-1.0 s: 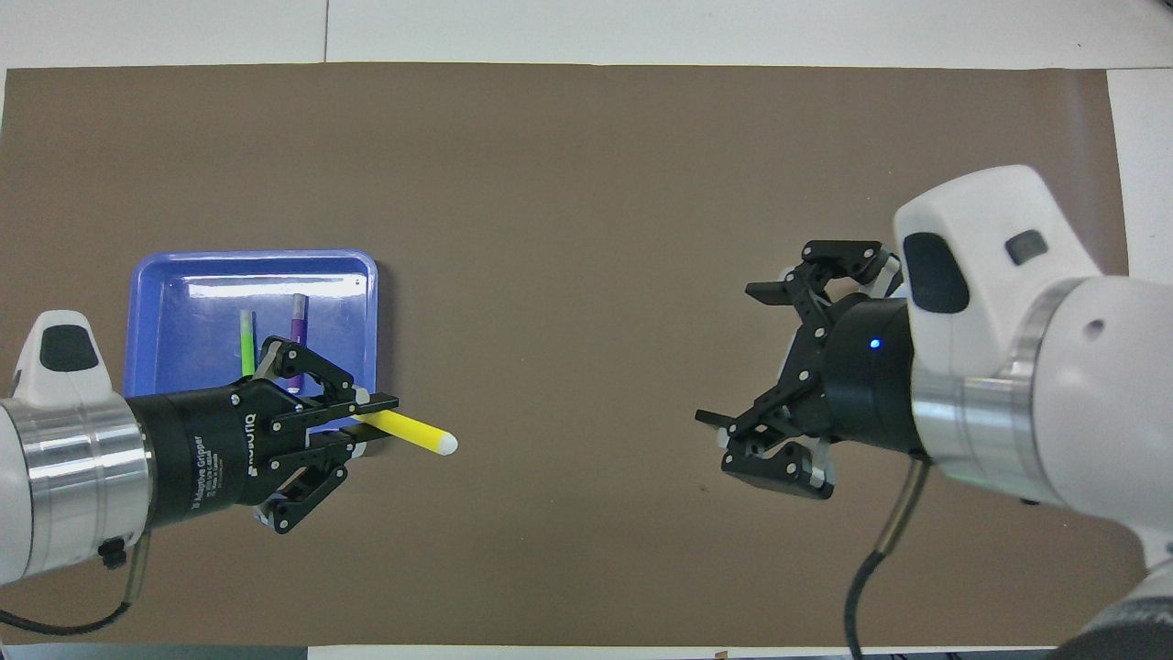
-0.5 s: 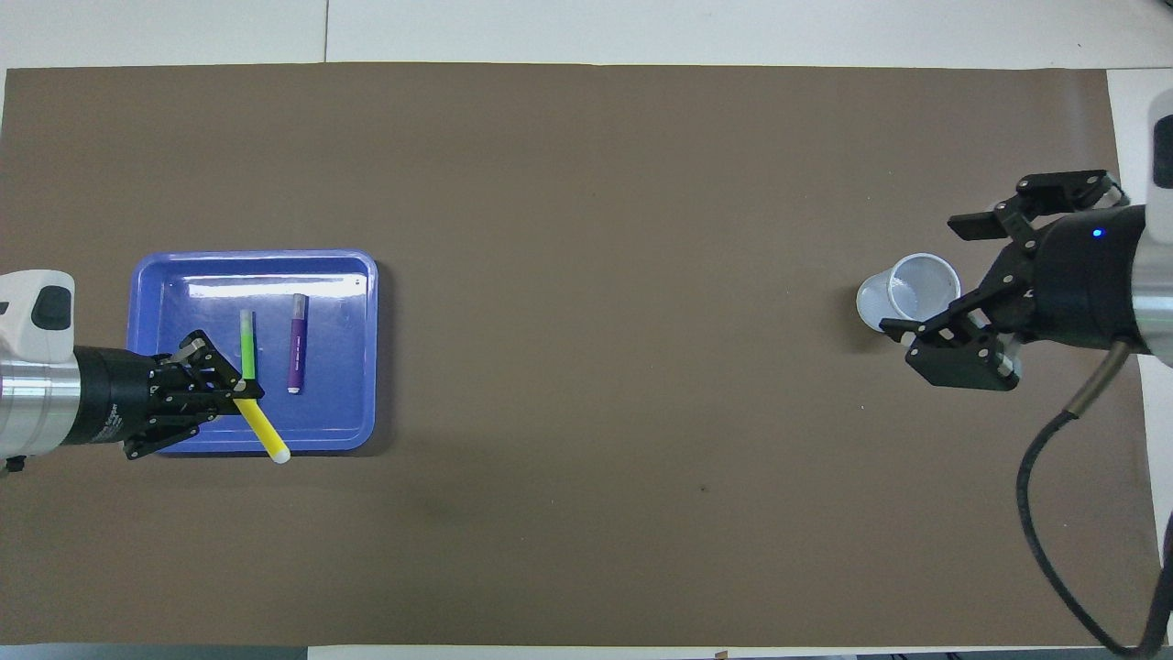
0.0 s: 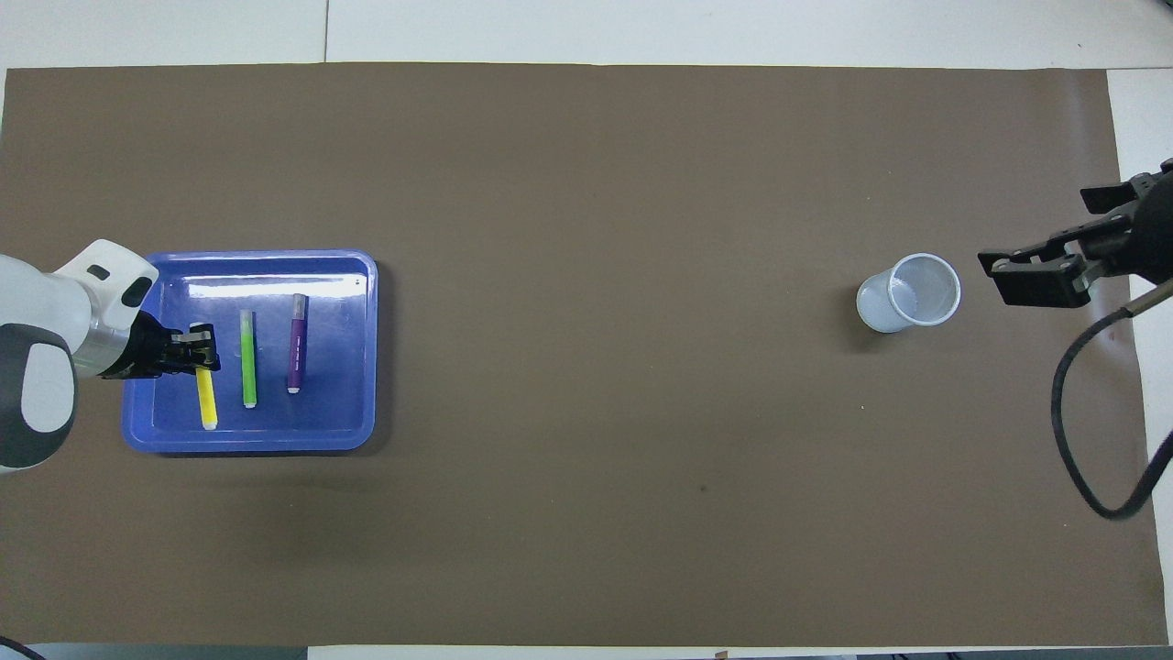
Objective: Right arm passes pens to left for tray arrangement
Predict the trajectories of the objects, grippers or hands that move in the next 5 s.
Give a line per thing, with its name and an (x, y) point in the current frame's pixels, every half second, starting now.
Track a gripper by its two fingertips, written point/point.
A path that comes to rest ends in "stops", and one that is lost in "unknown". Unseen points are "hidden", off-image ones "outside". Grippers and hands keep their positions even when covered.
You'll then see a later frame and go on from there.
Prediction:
robot's left gripper: (211, 360)/(199, 364) (199, 347)/(187, 349) (203, 344)/(179, 348) (216, 336)/(150, 346) (206, 304)/(131, 313) (185, 315)/(93, 325) (160, 376)/(59, 388) (173, 330)/(69, 339) (190, 331)/(88, 339) (188, 325)/(87, 334) (181, 324)/(78, 334)
robot's right gripper: (1085, 202)/(988, 261) (1123, 190)/(1017, 216) (1125, 238)/(1019, 237) (1124, 279)/(1018, 266) (1142, 292)/(1037, 276) (1140, 293)/(1034, 278) (1129, 292)/(1023, 279) stops

